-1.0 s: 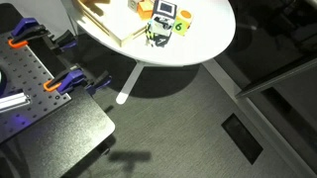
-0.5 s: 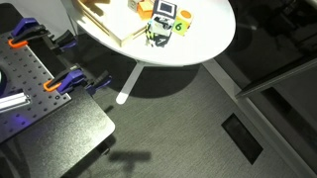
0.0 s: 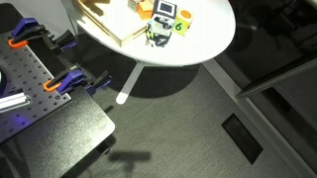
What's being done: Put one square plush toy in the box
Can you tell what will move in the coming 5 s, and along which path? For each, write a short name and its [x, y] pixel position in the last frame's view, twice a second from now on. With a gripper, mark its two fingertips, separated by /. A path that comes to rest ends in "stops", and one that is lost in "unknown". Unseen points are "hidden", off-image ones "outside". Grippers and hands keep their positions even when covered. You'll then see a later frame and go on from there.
robot gripper: outside outside outside outside outside outside outside outside [169, 14]/[159, 9] [165, 22]/[158, 14] [166, 24]/[161, 17]

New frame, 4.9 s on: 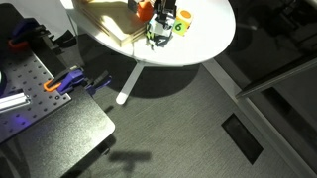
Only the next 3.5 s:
black and white plush cube with square pattern: [162, 19] [167, 21] [159, 14] [149, 7] [140, 0] hidden [127, 13] [127, 13]
robot gripper: [165, 23]/[159, 16] [171, 26]/[164, 19] outside outside outside outside outside outside

